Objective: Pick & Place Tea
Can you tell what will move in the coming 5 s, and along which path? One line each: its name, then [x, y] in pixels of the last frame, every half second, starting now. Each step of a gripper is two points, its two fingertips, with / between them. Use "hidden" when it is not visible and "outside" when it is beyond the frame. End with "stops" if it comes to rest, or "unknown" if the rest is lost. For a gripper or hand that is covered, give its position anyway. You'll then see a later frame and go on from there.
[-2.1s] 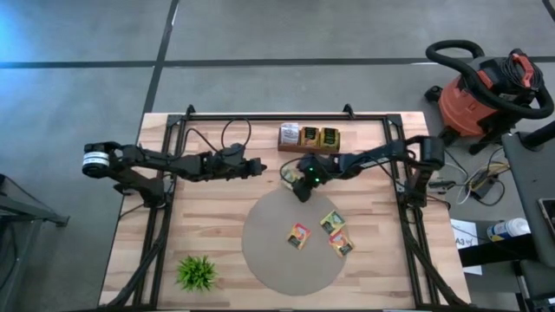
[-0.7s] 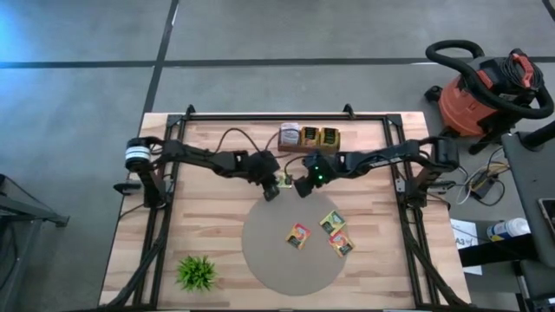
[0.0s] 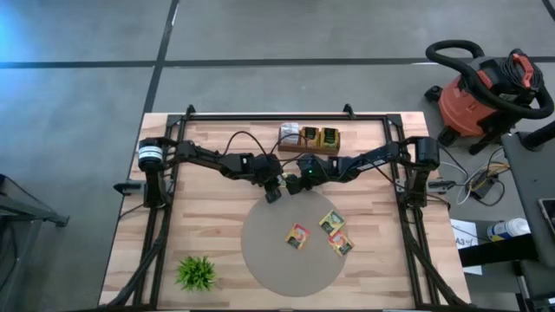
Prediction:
green tea packet: [284, 180] [284, 180] [284, 179] [288, 171] [301, 157] [320, 143] [327, 138] stops
robot's left gripper: [278, 182]/[280, 186] [278, 184]/[279, 188] [277, 184]/[279, 188] [280, 179]/[282, 183] [276, 156]/[279, 160] [274, 152]/[277, 156] [273, 153]/[276, 156] [273, 153]/[276, 156] [273, 153]/[276, 156] [274, 156]/[277, 159] [279, 174]/[281, 178]
robot's right gripper: [287, 186]/[292, 184] [291, 182]/[294, 182] [293, 180]/[294, 179] [290, 168]/[290, 168] [323, 138]/[323, 138] [335, 136]/[335, 136] [335, 141]/[335, 141] [335, 144]/[335, 144] [334, 145]/[336, 140] [341, 141]/[344, 135] [335, 180]/[337, 175]

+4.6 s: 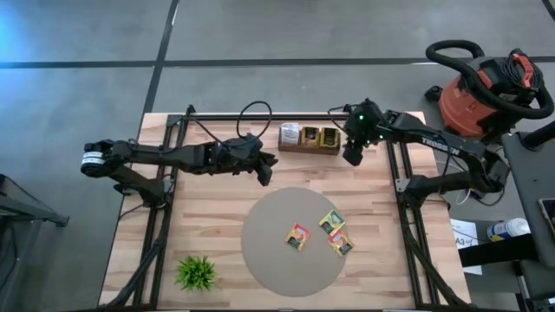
green tea packet: [332, 223] [332, 223] [332, 223] [332, 223] hidden hidden hidden hidden [317, 181] stops
red and yellow tea packet: [298, 236] [298, 236] [298, 236] [298, 236] [295, 235] [292, 234] [289, 233] [284, 231] [279, 229] stops
red and yellow tea packet: [341, 244] [341, 244] [341, 244] [340, 242] [337, 235] [334, 227] [330, 221] [326, 222] [321, 223] stops
round grey mat: [294, 242] [294, 242] [294, 242] [294, 242] [292, 240] [290, 239] [287, 238] [281, 236] [276, 234] stops
robot's left gripper: [274, 156]/[277, 160] [282, 185]/[284, 189] [287, 222]/[290, 226] [277, 222]/[279, 227] [271, 225]/[274, 229] [268, 231]/[271, 235] [260, 237]/[263, 241] [264, 217]/[267, 221] [281, 196]/[284, 199] [284, 183]/[288, 185] [292, 177]/[296, 179]
robot's right gripper: [342, 147]/[345, 141] [335, 190]/[336, 184] [341, 222]/[343, 217] [338, 232]/[340, 227] [329, 229]/[332, 223] [321, 209]/[325, 204] [321, 185]/[327, 182] [311, 181]/[315, 179] [327, 184]/[331, 180] [328, 188]/[332, 186] [323, 184]/[326, 183]

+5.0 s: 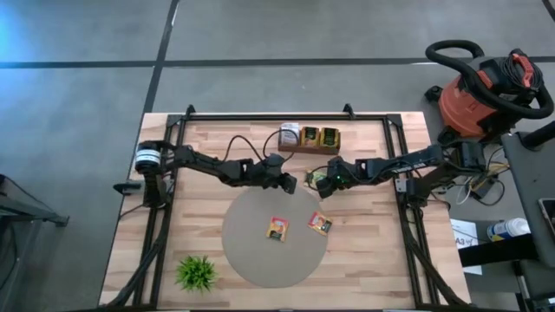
green tea packet: [316, 179] [315, 179] [315, 179] [313, 179] [312, 178] [312, 177] [312, 175] [299, 178] [290, 183] [285, 184] [286, 178]
robot's left gripper: [292, 177]/[296, 179] [293, 172]/[296, 173] [292, 165]/[296, 166] [297, 172]/[300, 172] [298, 175]/[301, 176] [302, 176]/[305, 177] [303, 170]/[303, 170] [293, 173]/[293, 173] [282, 185]/[282, 185] [278, 183]/[278, 183] [281, 175]/[281, 175]
robot's right gripper: [323, 184]/[326, 183] [321, 185]/[324, 184] [319, 182]/[322, 180] [317, 186]/[320, 184] [315, 186]/[318, 184] [314, 186]/[317, 184] [313, 181]/[316, 179] [322, 168]/[323, 164] [309, 179]/[310, 171] [294, 184]/[295, 176] [295, 182]/[295, 174]

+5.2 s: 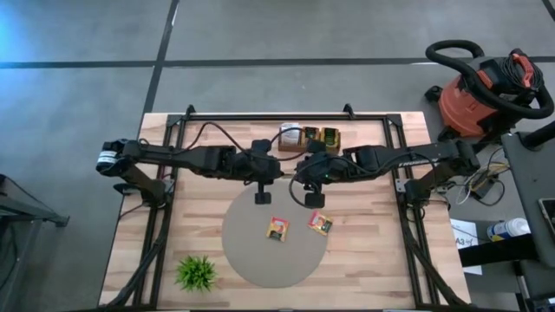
green tea packet: [287, 176] [290, 178] [289, 178] [291, 179] [291, 178] [295, 174] [313, 162] [328, 149] [327, 138] stops
robot's left gripper: [282, 174]/[282, 174] [285, 175]/[285, 175] [286, 175]/[286, 175] [288, 178]/[288, 178] [289, 179]/[289, 179] [289, 176]/[289, 177] [282, 162]/[283, 167] [272, 159]/[274, 164] [267, 148]/[270, 152] [264, 139]/[267, 143] [264, 139]/[266, 143]
robot's right gripper: [295, 179]/[295, 171] [295, 179]/[295, 171] [293, 182]/[293, 174] [293, 182]/[293, 175] [294, 182]/[294, 179] [296, 179]/[296, 179] [314, 168]/[314, 168] [329, 150]/[329, 150] [327, 139]/[327, 139] [329, 142]/[330, 142] [332, 144]/[332, 144]

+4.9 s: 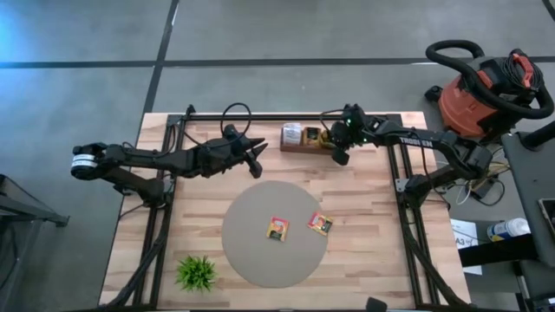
red and yellow tea packet: [320, 224] [320, 224] [320, 224] [320, 224] hidden [320, 224] [320, 223] [320, 222] [320, 219] [320, 211] [320, 204]
round grey mat: [275, 234] [275, 234] [275, 234] [275, 234] [275, 234] [275, 234] [275, 234] [275, 234] [275, 232] [275, 227] [276, 223]
robot's left gripper: [264, 139]/[267, 143] [262, 137]/[265, 140] [263, 148]/[266, 151] [264, 185]/[266, 189] [258, 218]/[259, 222] [250, 228]/[251, 232] [261, 228]/[261, 233] [272, 217]/[271, 221] [272, 220]/[271, 224] [271, 224]/[270, 228] [276, 214]/[276, 219]
robot's right gripper: [331, 142]/[331, 142] [338, 143]/[339, 138] [331, 159]/[334, 152] [327, 209]/[330, 203] [306, 245]/[309, 239] [281, 259]/[285, 253] [281, 249]/[286, 245] [278, 247]/[284, 244] [281, 241]/[287, 239] [279, 230]/[285, 229] [285, 227]/[291, 225]

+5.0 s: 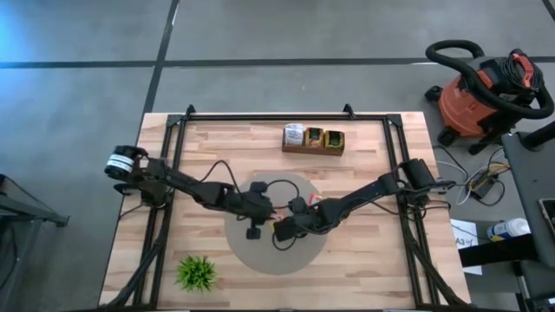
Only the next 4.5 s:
robot's left gripper: [276, 214]/[276, 219] [272, 217]/[272, 222] [272, 218]/[272, 222] [273, 222]/[273, 226] [274, 223]/[274, 227] [274, 221]/[274, 225] [270, 223]/[270, 227] [273, 223]/[273, 227] [271, 223]/[271, 227] [269, 225]/[269, 229]
robot's right gripper: [285, 227]/[291, 225] [287, 229]/[293, 228] [282, 230]/[288, 229] [282, 223]/[284, 223] [289, 220]/[289, 220] [293, 233]/[294, 232] [286, 240]/[295, 237] [281, 242]/[289, 240] [280, 237]/[289, 236] [278, 229]/[286, 228]

